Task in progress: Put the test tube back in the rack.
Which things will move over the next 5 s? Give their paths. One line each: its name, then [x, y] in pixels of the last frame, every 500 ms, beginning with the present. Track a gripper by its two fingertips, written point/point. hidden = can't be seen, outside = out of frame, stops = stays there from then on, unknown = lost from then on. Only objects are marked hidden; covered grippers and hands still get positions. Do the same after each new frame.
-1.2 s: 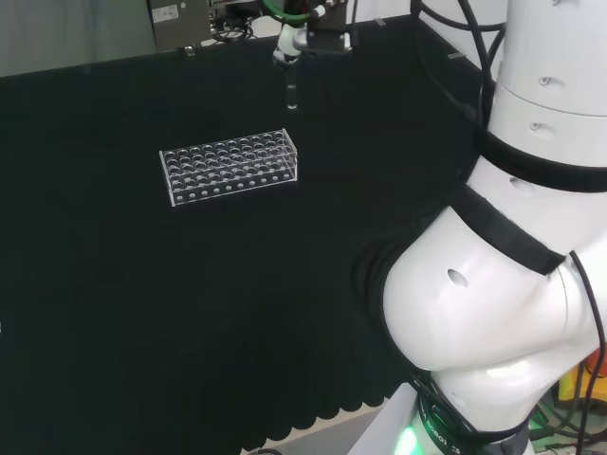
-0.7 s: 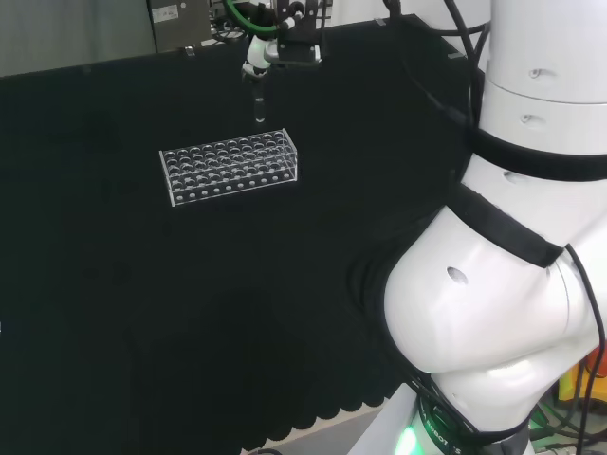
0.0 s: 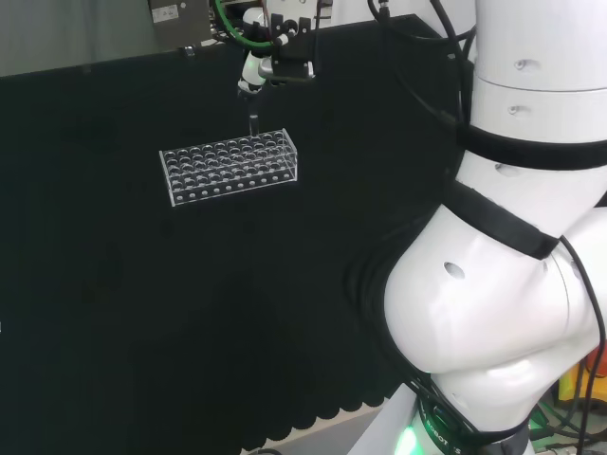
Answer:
clear test tube: [252, 105] [258, 113] [261, 118] [261, 125] [258, 127] [257, 130] [259, 135] [261, 143] [261, 150] stops
robot gripper: [248, 98]/[253, 87] [253, 106]/[259, 96] [257, 111]/[263, 100] [256, 118]/[262, 108] [253, 123]/[259, 113] [252, 126]/[257, 115] [253, 130]/[259, 120] [257, 138]/[262, 128] [255, 147]/[262, 136] [254, 147]/[262, 133] [253, 131]/[261, 112]

